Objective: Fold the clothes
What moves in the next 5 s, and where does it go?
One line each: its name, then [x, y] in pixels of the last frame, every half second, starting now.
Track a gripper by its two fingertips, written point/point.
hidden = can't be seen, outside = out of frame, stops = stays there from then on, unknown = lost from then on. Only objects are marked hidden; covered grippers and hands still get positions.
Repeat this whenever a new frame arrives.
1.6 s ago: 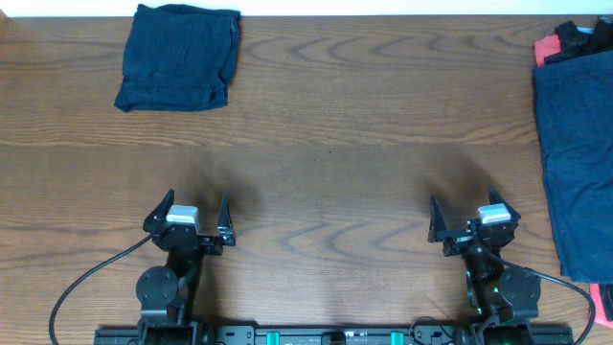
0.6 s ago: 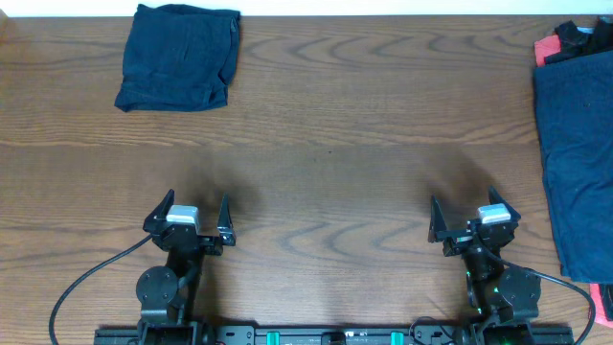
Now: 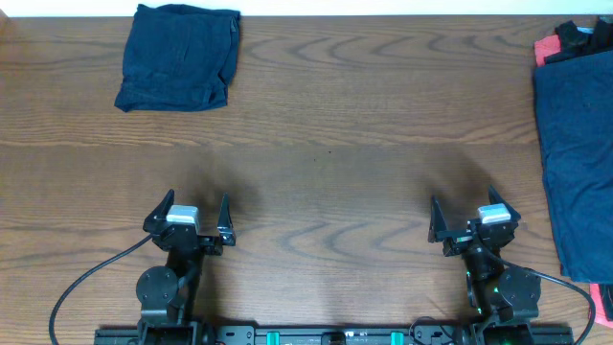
robot's right gripper: [435, 197]/[487, 188] [435, 197]/[487, 188] [411, 209]/[455, 186] [413, 215]/[460, 178] [440, 113]/[498, 98] [477, 84]/[532, 77] [519, 83]/[570, 79] [514, 103]/[558, 95] [529, 101]/[569, 95] [546, 107]/[577, 104] [548, 107]/[557, 107]

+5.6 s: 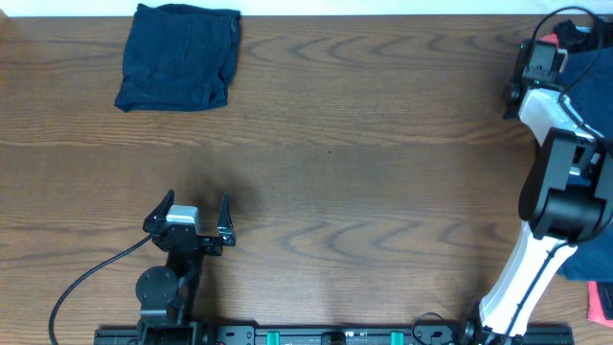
blue shorts: [581, 161] [561, 149] [522, 144] [400, 132] [378, 165] [356, 207] [351, 206] [351, 206] [351, 205] [353, 201] [358, 181]
robot's right gripper: [552, 98]/[552, 98] [540, 80]/[540, 80] [442, 70]/[442, 70] [304, 127]/[304, 127] [289, 179]/[289, 179] [263, 210]/[269, 209] [296, 163]/[334, 159] [392, 205]/[392, 205] [433, 207]/[433, 207] [436, 185]/[436, 185] [432, 142]/[433, 143]

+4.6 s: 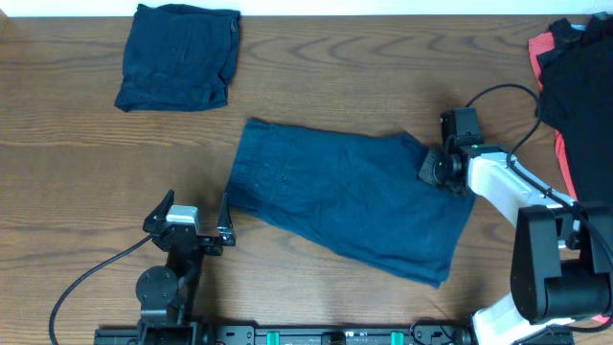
blue shorts: [354, 197] [359, 176] stops
robot's left gripper: [175, 191]/[226, 196] [175, 191]/[226, 196] [175, 191]/[226, 196] [175, 191]/[226, 196] [178, 189]/[229, 196] [194, 182]/[243, 198] [202, 151]/[248, 161] [214, 167]/[254, 169] [215, 173]/[250, 170] [227, 178]/[259, 174] [238, 177]/[266, 170]
robot's right gripper: [436, 177]/[436, 177] [431, 140]/[432, 140] [430, 149]/[438, 154] [431, 134]/[471, 156] [417, 160]/[458, 177] [422, 153]/[464, 169] [514, 128]/[552, 160] [521, 142]/[556, 176] stops

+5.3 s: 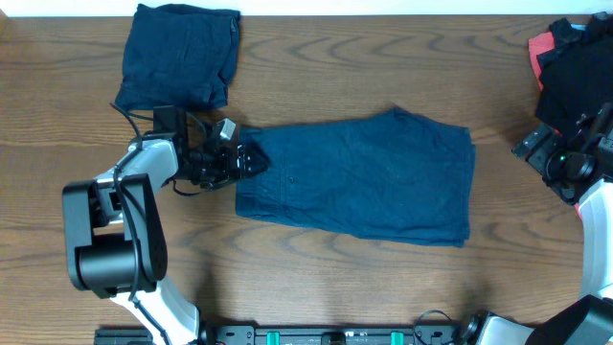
blue shorts: [359, 179] [358, 180] [345, 181] [311, 183] [315, 184] [305, 180] [313, 182] [322, 184] [330, 186] [333, 192] [332, 192]
robot's left gripper: [243, 176]/[266, 169] [252, 183]/[257, 181] [237, 191]/[237, 190] [204, 164]/[205, 163] [233, 157]/[235, 157] [226, 147]/[228, 147] [251, 148]/[253, 149] [296, 147]/[297, 148] [329, 153]/[330, 153] [344, 168]/[346, 168] [344, 175]/[346, 175]

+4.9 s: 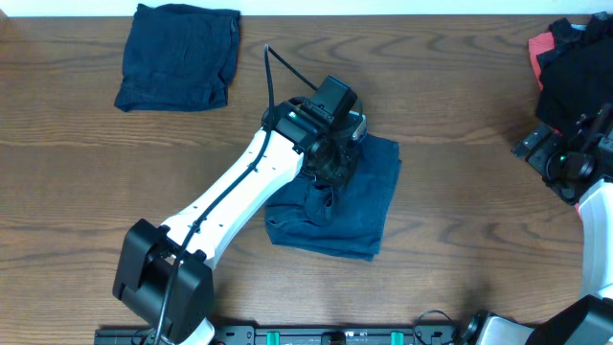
robot's left gripper: [344, 174]/[345, 174] [352, 177]/[353, 177] [359, 184]/[360, 184] [363, 193]/[364, 194] [359, 196]/[368, 200] [370, 189]/[384, 197] [329, 196]/[331, 196] [340, 215]/[341, 215] [360, 231]/[361, 231] [370, 239]/[371, 239] [365, 248]/[366, 249]

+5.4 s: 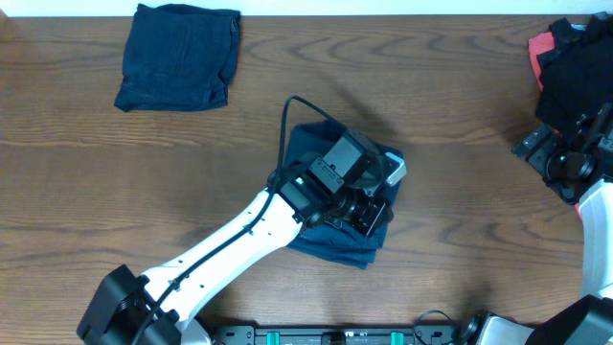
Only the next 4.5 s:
blue shorts: [335, 195] [335, 195] [336, 195] [338, 192] [340, 190] [339, 190] [322, 199] stops
robot's left gripper: [389, 215]/[393, 218] [381, 174]/[386, 177] [382, 158]/[387, 161] [384, 152]/[397, 158] [296, 142]/[326, 150] [283, 208]/[303, 211] [255, 229]/[270, 231] [226, 187]/[266, 193] [237, 175]/[275, 187] [262, 188]/[292, 197]

